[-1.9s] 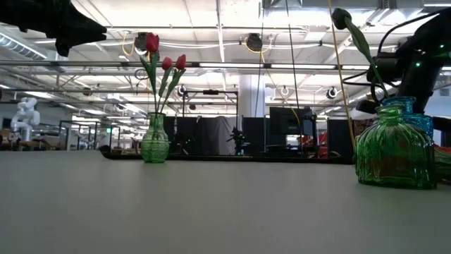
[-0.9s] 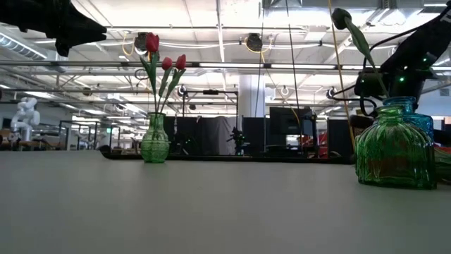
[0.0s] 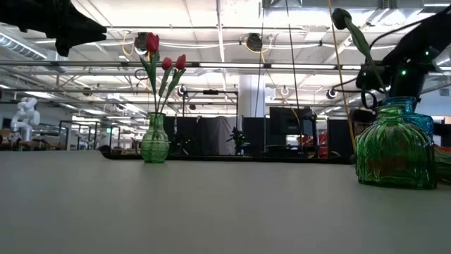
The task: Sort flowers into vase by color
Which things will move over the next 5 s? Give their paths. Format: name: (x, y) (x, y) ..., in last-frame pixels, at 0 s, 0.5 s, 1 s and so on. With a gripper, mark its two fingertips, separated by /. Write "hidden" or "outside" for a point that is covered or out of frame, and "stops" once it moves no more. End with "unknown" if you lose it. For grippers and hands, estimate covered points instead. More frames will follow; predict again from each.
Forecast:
dark tulip with two leaves: hidden (407, 123) (412, 81) (411, 53) (403, 29) (395, 16) (386, 20) (386, 25) (387, 30) (383, 45) (396, 48)
robot's right gripper: (382, 157)/(382, 157) (390, 111)/(390, 111) (405, 74)/(405, 74) (393, 30)/(393, 31) outside outside outside outside outside/(374, 1) outside/(373, 11) outside/(391, 3)

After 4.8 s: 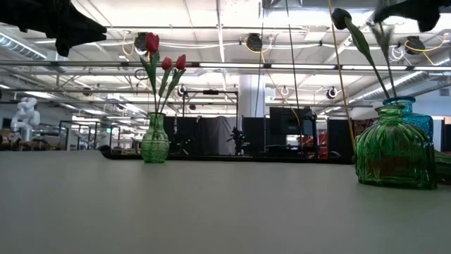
dark tulip with two leaves: (385, 47) (413, 50) (417, 52) stops
robot's right gripper: outside/(380, 12) outside/(406, 2) (397, 13)/(407, 19) (372, 22)/(380, 27) (365, 16)/(374, 20) (363, 45)/(374, 46) (363, 53)/(372, 55) (357, 45)/(364, 51) (338, 39)/(346, 47) (327, 63)/(335, 70) (332, 92)/(341, 98)

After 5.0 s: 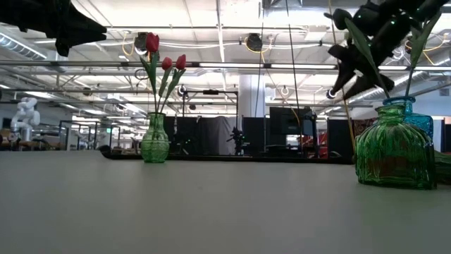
dark tulip with long stem: hidden hidden hidden hidden hidden hidden hidden hidden (364, 156) (359, 125) (364, 94)
robot's right gripper: (332, 92)/(341, 98) (348, 110)/(359, 116) (358, 125)/(371, 131) (367, 141)/(382, 147) (368, 149)/(383, 155) (366, 157)/(381, 163) (366, 163)/(379, 168) (372, 165)/(373, 165) (365, 158)/(365, 158) (357, 128)/(357, 128) (359, 94)/(359, 94)

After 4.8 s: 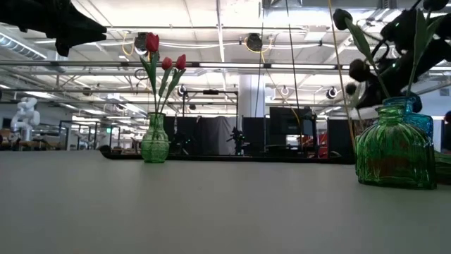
dark tulip with long stem: (357, 106) (374, 76) (392, 46) (410, 16) (439, 6) (446, 2) hidden hidden (428, 2) (402, 5) (389, 6)
robot's right gripper: (356, 107)/(356, 107) (365, 80)/(365, 80) (387, 46)/(387, 46) (414, 4)/(414, 4) outside outside outside outside outside outside outside

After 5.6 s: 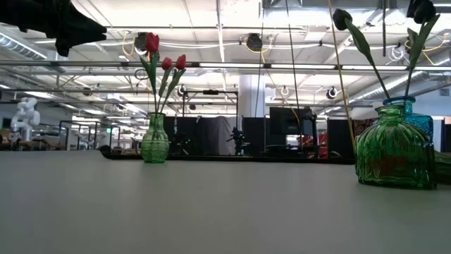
dark tulip with long stem: (384, 3) (371, 4) (382, 4) (394, 4) (411, 4) (413, 3) (416, 2) (421, 2) (422, 2) (411, 2) (395, 4)

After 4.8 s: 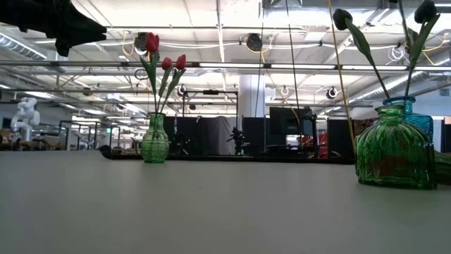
dark tulip with long stem: (400, 2) (387, 6) (375, 8) (367, 8) (381, 8) (391, 7) (387, 10) (384, 14) (381, 19) (376, 22) (371, 23)
robot's right gripper: outside outside outside outside outside outside outside outside outside (362, 8)/(362, 8) outside

